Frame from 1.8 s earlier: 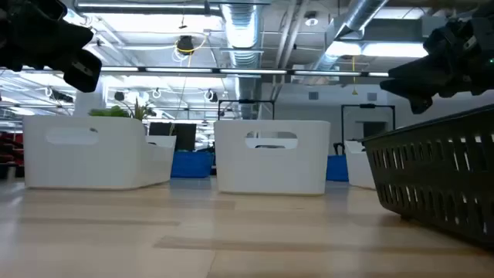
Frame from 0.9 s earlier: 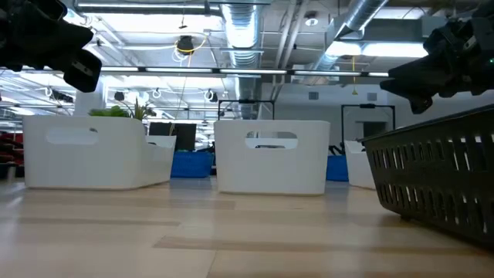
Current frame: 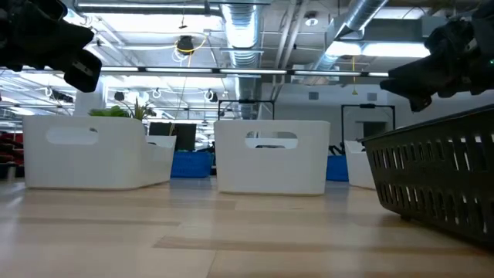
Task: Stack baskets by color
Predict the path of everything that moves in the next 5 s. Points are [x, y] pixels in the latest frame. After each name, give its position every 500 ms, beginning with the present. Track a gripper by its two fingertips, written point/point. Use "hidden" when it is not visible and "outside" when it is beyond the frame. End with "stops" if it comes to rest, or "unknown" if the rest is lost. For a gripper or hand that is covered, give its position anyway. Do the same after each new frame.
robot's left gripper: [92, 36]/[92, 36] [103, 41]/[103, 41] [119, 47]/[119, 47] [126, 59]/[126, 59] [127, 68]/[127, 68] [123, 29]/[122, 19] [124, 27]/[121, 4] [133, 32]/[137, 14] [147, 50]/[152, 37] [149, 64]/[154, 52] [146, 66]/[152, 56]
robot's right gripper: [388, 79]/[379, 89] [388, 78]/[379, 87] [386, 47]/[378, 66] [385, 42]/[377, 62] [383, 42]/[376, 61] [370, 21]/[370, 36] [336, 52]/[347, 64] [345, 109]/[357, 110] [354, 141]/[359, 137] [350, 147]/[351, 142] [349, 150]/[349, 145]

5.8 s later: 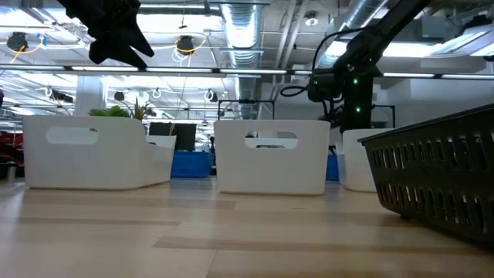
small blue basket: [330, 168] [319, 153] [312, 112] [281, 105] [276, 125] [272, 142] [272, 142] [272, 143] hidden hidden hidden
robot's left gripper: [146, 66]/[152, 56] [146, 66]/[152, 56] [142, 70]/[148, 60] [143, 70]/[148, 60] [141, 71]/[146, 62] [139, 72]/[144, 63] [138, 73]/[144, 63] [138, 73]/[144, 63] [138, 73]/[144, 63] [136, 74]/[142, 65] [156, 96]/[160, 90]
robot's right gripper: [355, 166]/[355, 164] [353, 153]/[353, 153] [300, 104]/[300, 104] [270, 106]/[270, 106] [265, 118]/[265, 118] [264, 137]/[263, 136] [265, 139]/[265, 139] [266, 139]/[266, 139] [265, 140]/[264, 138] [257, 138]/[257, 136] [257, 110]/[257, 110]

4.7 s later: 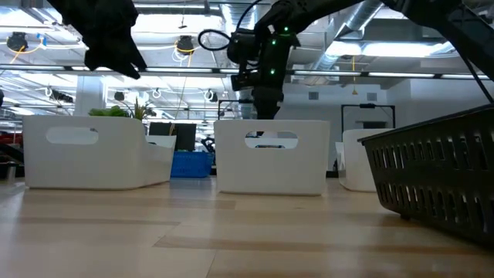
robot's left gripper: [140, 78]/[145, 69] [160, 87]/[162, 77] [140, 52]/[141, 39] [135, 56]/[136, 42] [134, 57]/[135, 45] [134, 58]/[134, 45] [134, 58]/[134, 45] [134, 58]/[134, 45] [134, 58]/[134, 45] stops
robot's right gripper: [259, 134]/[260, 132] [229, 100]/[231, 100] [195, 123]/[199, 122] [185, 156]/[189, 154] [186, 137]/[190, 136] [188, 145]/[192, 143] [188, 144]/[193, 142] [201, 145]/[205, 143] [197, 151]/[201, 148] [196, 154]/[198, 151] [195, 145]/[198, 142]

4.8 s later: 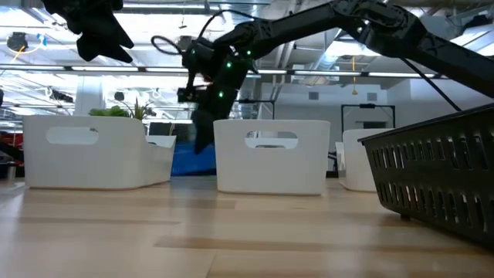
robot's left gripper: [131, 60]/[132, 48] [131, 66]/[132, 55] [133, 72]/[134, 62] [176, 72]/[177, 71] [196, 129]/[196, 129] [205, 158]/[205, 158] [196, 128]/[196, 128] [186, 159]/[186, 159] [195, 164]/[195, 164] [205, 113]/[205, 113] [151, 37]/[152, 27]
robot's right gripper: [195, 150]/[199, 146] [194, 140]/[196, 135] [200, 140]/[203, 136] [233, 55]/[235, 55] outside outside outside outside outside [256, 35]/[257, 37] [205, 96]/[210, 97]

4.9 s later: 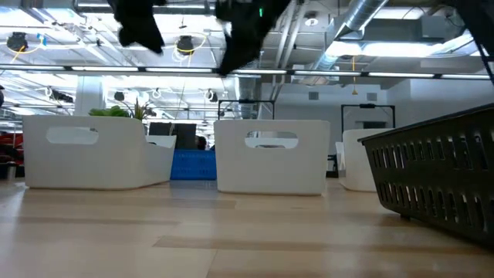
small blue basket: [192, 164] [192, 164] [192, 164] [190, 158] [189, 134] [220, 138] [251, 142] [269, 144] hidden hidden hidden
robot's left gripper: [160, 52]/[161, 46] [129, 12]/outside [125, 13]/outside [124, 14]/outside [123, 15]/[124, 0] stops
robot's right gripper: [217, 78]/[222, 81] [198, 149]/[200, 145] [201, 160]/[204, 156] [203, 157]/[203, 157] [205, 99]/[205, 99] [268, 79]/[268, 79] [272, 129]/[272, 128] [277, 140]/[278, 140] [281, 143]/[281, 142] [276, 133]/[277, 132] [314, 69]/[315, 74]

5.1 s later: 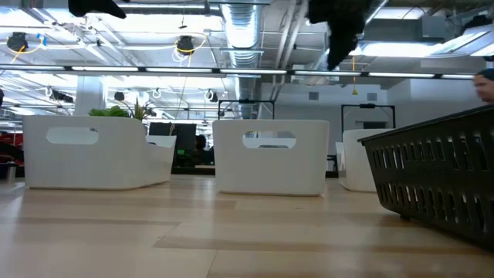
small white basket: [373, 161] [373, 161] [373, 161] [373, 161] [373, 161] [373, 161] [371, 156] [363, 135] [354, 113] [339, 90] [303, 69]
robot's left gripper: [125, 17]/[128, 3] [136, 27]/[139, 14] [148, 35]/[151, 20] [160, 100]/[174, 97] [159, 105]/[177, 102] [171, 103]/[186, 98] [172, 87]/[181, 82] [158, 47]/[162, 40] [146, 26]/[150, 16] [149, 24]/[153, 13] [150, 23]/[158, 13]
robot's right gripper: [328, 62]/[329, 69] [386, 88]/[384, 92] [408, 81]/[404, 88] [432, 76]/[421, 83] [371, 93]/[371, 95] [339, 135]/[350, 135] [331, 154]/[345, 154] [329, 179]/[337, 179] [337, 152]/[337, 152] [320, 101]/[320, 101] [321, 94]/[320, 94]

